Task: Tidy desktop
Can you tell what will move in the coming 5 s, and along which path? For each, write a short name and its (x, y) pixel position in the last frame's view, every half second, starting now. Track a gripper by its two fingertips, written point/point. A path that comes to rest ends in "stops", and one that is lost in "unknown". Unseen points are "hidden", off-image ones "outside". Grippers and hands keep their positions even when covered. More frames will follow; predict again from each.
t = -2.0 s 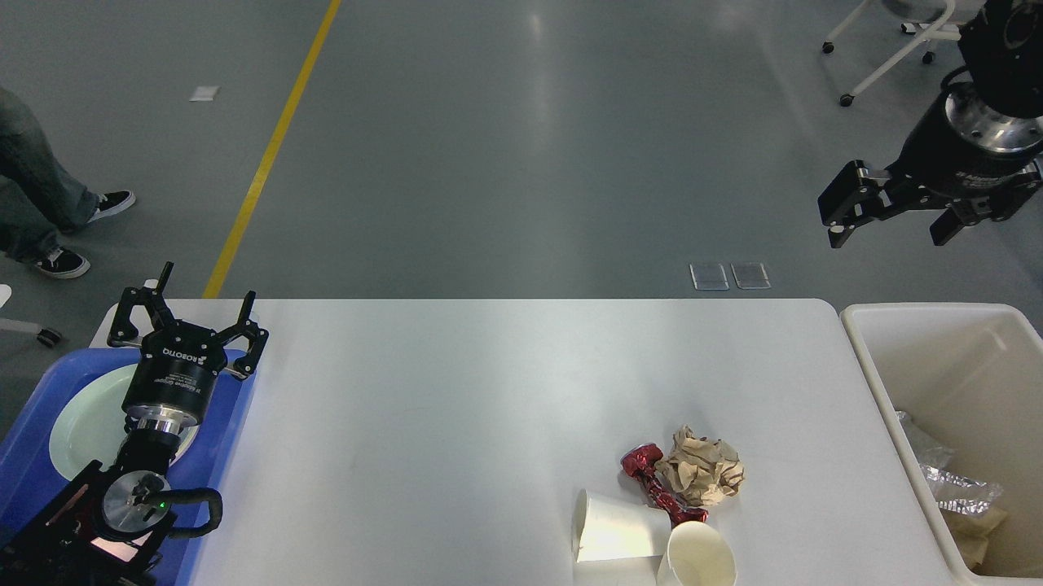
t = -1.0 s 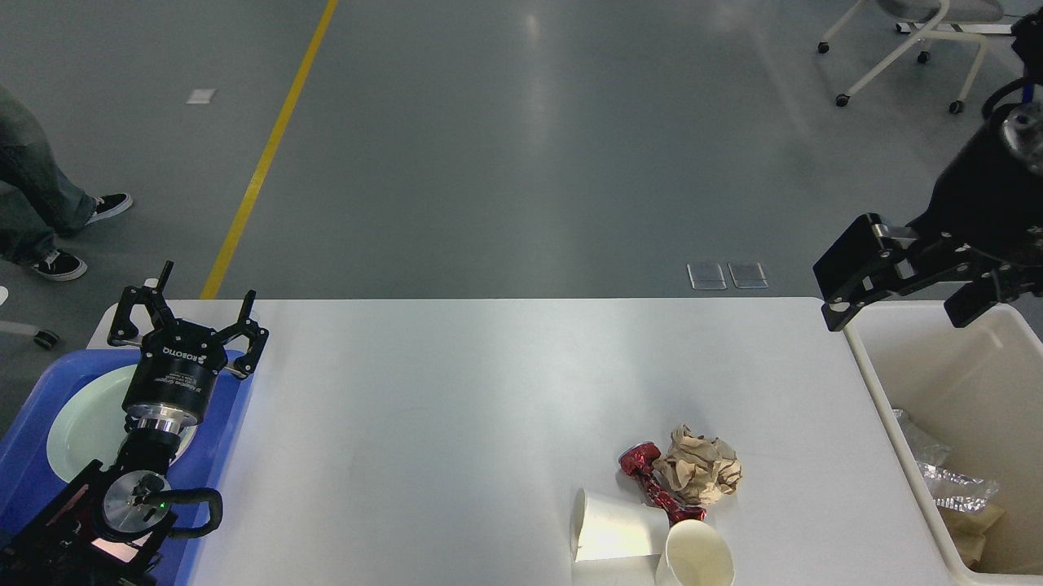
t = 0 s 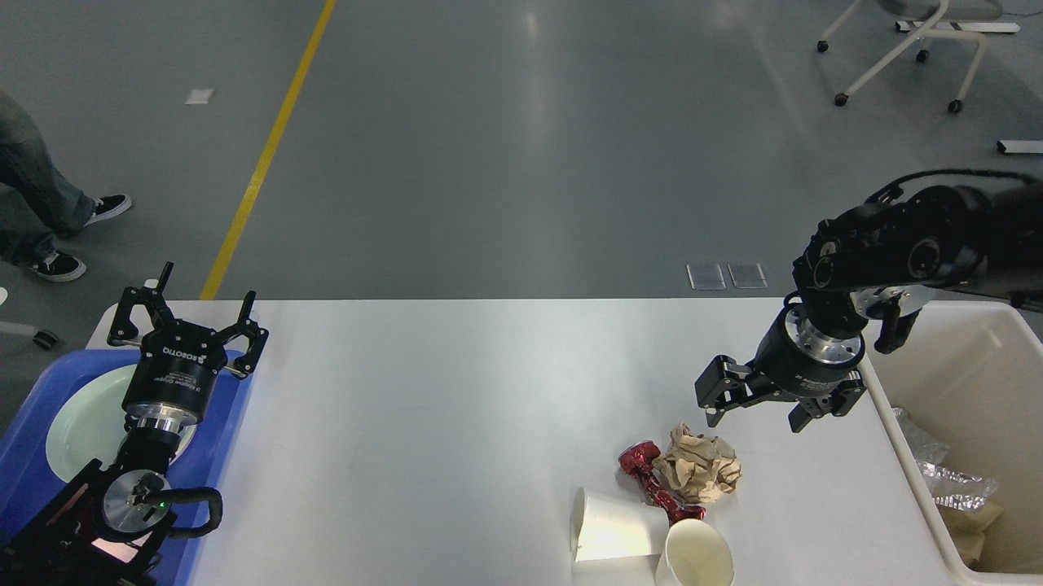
crumpled brown paper ball: (701, 467) (702, 467) (707, 467) (728, 457) (763, 435) (825, 396) (837, 404) (962, 413) (983, 471) hidden hidden
robot's right gripper: (712, 415)/(790, 419) (661, 450)/(727, 463) (673, 455)/(728, 467) (698, 470)/(698, 470) (706, 453)/(706, 453) (774, 378)/(774, 378) (785, 384)/(785, 384) (925, 387)/(925, 387) (997, 440)/(997, 440) (981, 474)/(981, 474) (963, 435)/(1030, 480)

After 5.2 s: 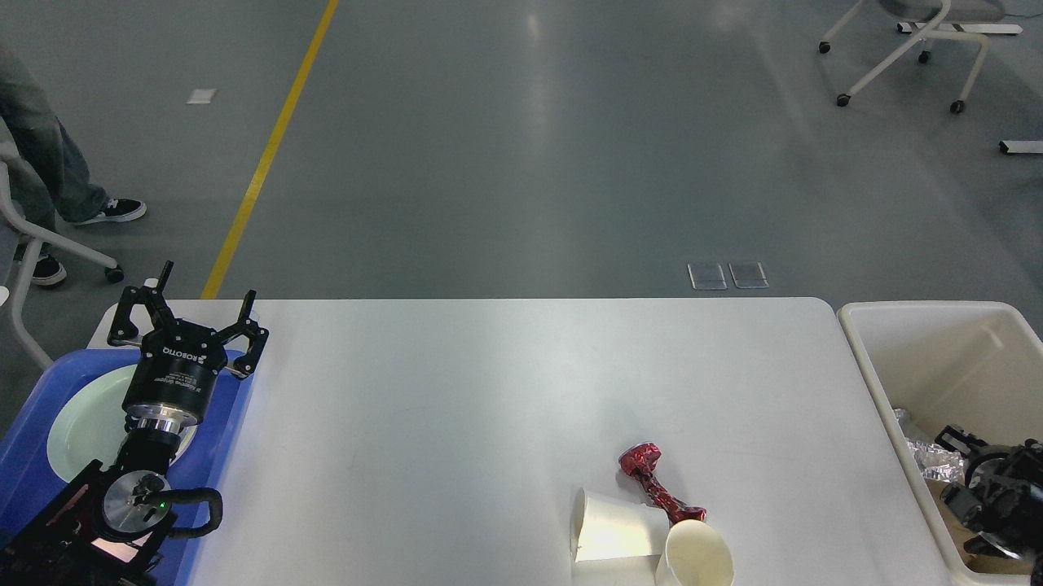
robot's right gripper: (967, 433)/(1034, 478) (969, 417)/(1038, 460) (930, 364)/(1006, 386) (854, 305)/(936, 304) (787, 268)/(885, 260) (783, 294)/(885, 292) (717, 341)/(810, 334) (683, 481)/(760, 471) (678, 555)/(738, 539) (705, 561)/(724, 557) (726, 561)/(726, 561)

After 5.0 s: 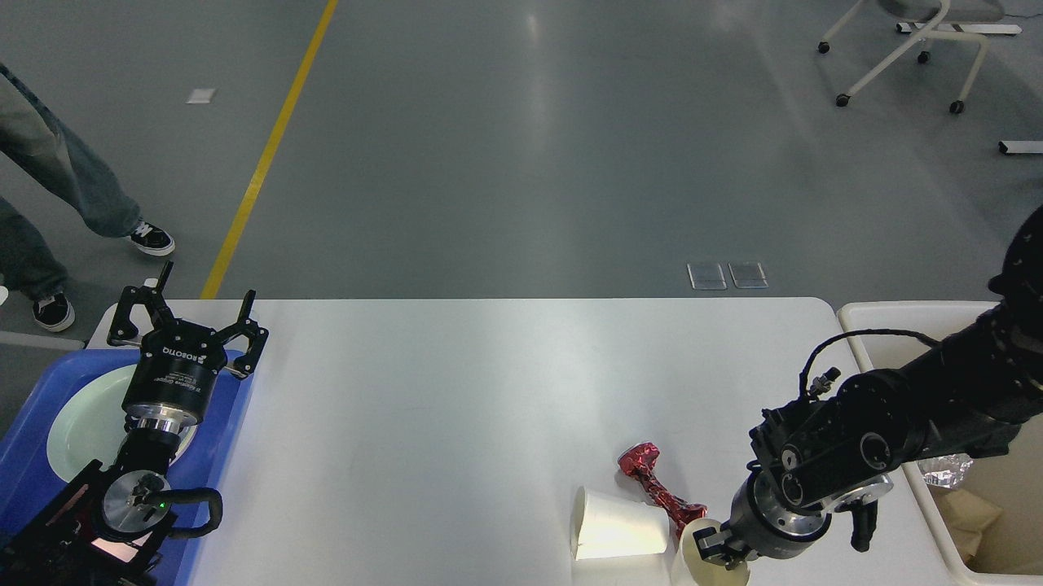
white paper cup: (709, 555) (735, 508) (768, 444) (801, 380) (914, 392) (981, 425) (970, 448) hidden hidden hidden hidden
robot's right gripper: (725, 561)/(725, 561) (739, 552)/(739, 552) (761, 444)/(761, 444) (812, 398)/(812, 398) (981, 378)/(981, 378) (1010, 439)/(1010, 439) (990, 448)/(1011, 459) (973, 431)/outside (947, 396)/(1020, 427) (857, 311)/(934, 324) (835, 284)/(932, 284)

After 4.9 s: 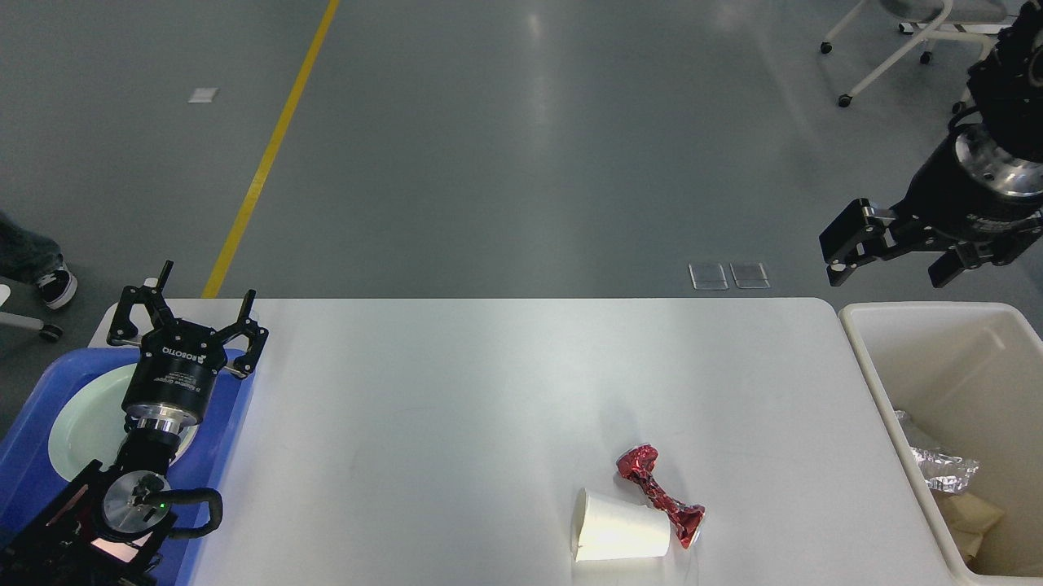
white paper cup: (618, 527) (618, 527) (618, 527) (618, 527) (618, 527) (618, 528) (622, 530) (627, 523) (662, 474) (745, 405) (825, 382)
robot's right gripper: (829, 279)/(921, 279) (834, 304)/(939, 301) (701, 311)/(794, 289) (609, 427)/(667, 381) (618, 547)/(647, 482) (592, 559)/(622, 500) (609, 548)/(617, 529) (616, 522)/(616, 522) (622, 470)/(622, 470) (732, 392)/(732, 392) (790, 362)/(790, 362)

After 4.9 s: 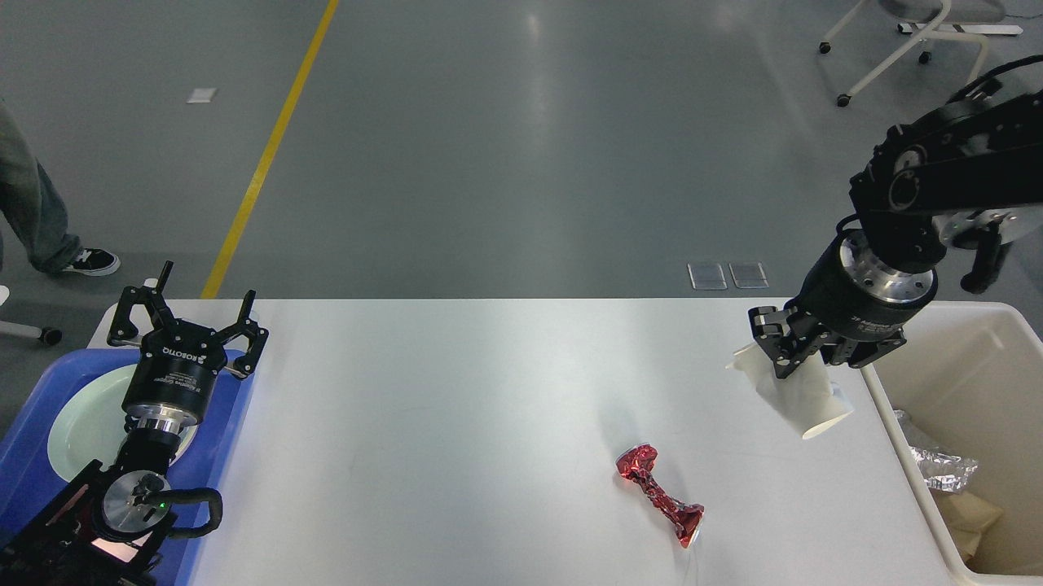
white paper cup: (792, 389) (956, 355) (988, 417) (1011, 465) (1013, 457) (968, 518) stops
robot's right gripper: (770, 378)/(770, 378) (935, 336)/(935, 336) (1010, 394)/(1010, 394) (1007, 466)/(1007, 466) (991, 431)/outside (990, 421)/outside (952, 341)/(1023, 376) (844, 278)/(923, 280) (765, 299)/(860, 299) (763, 308)/(859, 309) (677, 385)/(753, 379)

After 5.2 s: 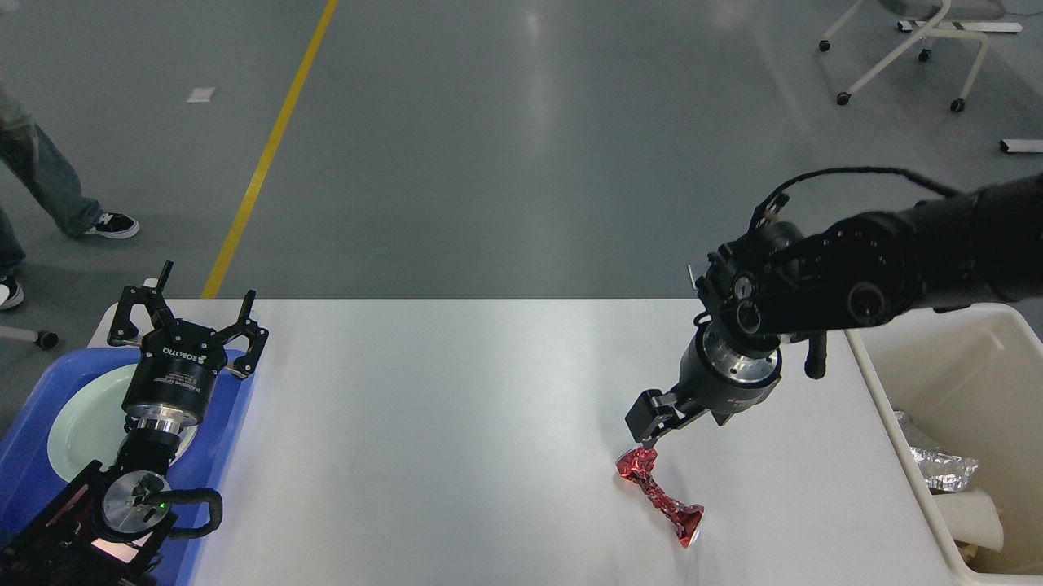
crushed red can: (658, 493) (658, 493) (658, 493) (677, 481) (724, 433) (796, 408) (908, 401) (1007, 412) (996, 452) (980, 479) (958, 472)
robot's right gripper: (650, 422)/(717, 406) (636, 516)/(682, 477) (648, 504)/(661, 495) (668, 497)/(668, 497) (705, 435)/(705, 435) (776, 420)/(776, 420) (847, 382)/(847, 382) (1003, 399)/(1003, 399) (1003, 471)/(1003, 471) (979, 448)/outside (971, 408)/(1039, 451)

